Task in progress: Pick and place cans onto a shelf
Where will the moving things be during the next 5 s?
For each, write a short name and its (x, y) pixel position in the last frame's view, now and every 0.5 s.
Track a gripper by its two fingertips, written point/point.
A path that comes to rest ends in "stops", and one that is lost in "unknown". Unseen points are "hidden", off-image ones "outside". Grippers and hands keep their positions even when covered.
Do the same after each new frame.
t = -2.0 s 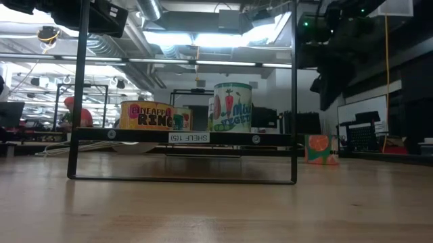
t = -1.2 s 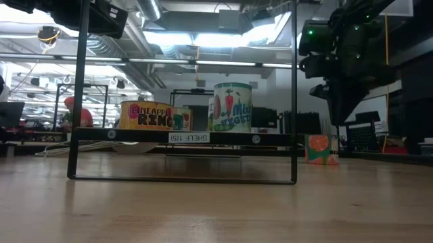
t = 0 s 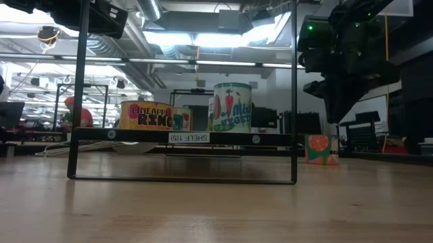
mandarin oranges can: (322, 150) (322, 150) (322, 149) (314, 142) (289, 125) (264, 107) (248, 98) (244, 102) (240, 105) (239, 109) (239, 109)
robot's right gripper: (335, 122)/(331, 123) (335, 133)/(331, 133) (337, 140)/(333, 140) (320, 127)/(320, 127) (287, 51)/(287, 51) (259, 49)/(259, 49) (246, 81)/(246, 82) (243, 85)/(243, 87) (244, 84)/(243, 86) (242, 81)/(242, 84) (245, 76)/(243, 83)

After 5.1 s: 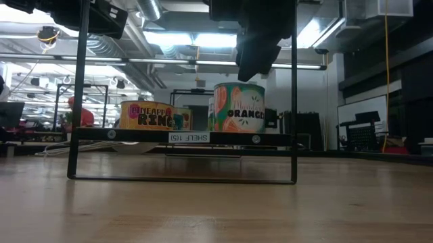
robot's left gripper: (117, 27)/(112, 26) (117, 27)/(112, 26) (117, 27)/(112, 25) (117, 27)/(112, 25) (117, 27)/(112, 25) (118, 26)/(112, 24) (118, 26)/(113, 24) (119, 25)/(114, 23) outside outside (98, 11)/(95, 8)
robot's right gripper: (245, 75)/(243, 82) (260, 27)/(258, 33) (297, 5)/(294, 10) (337, 35)/(334, 39) (350, 38)/(346, 43) (356, 27)/(352, 31) (353, 40)/(349, 43) (344, 55)/(341, 57) stops

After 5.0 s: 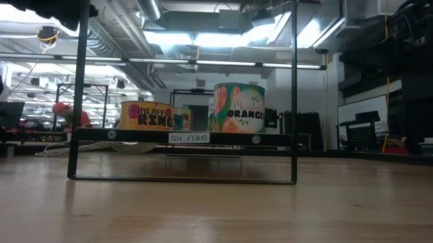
robot's left gripper: (98, 11)/(95, 8) (103, 33)/(100, 31) (106, 43)/(103, 41) (109, 47)/(106, 46) (107, 61)/(104, 60) stops

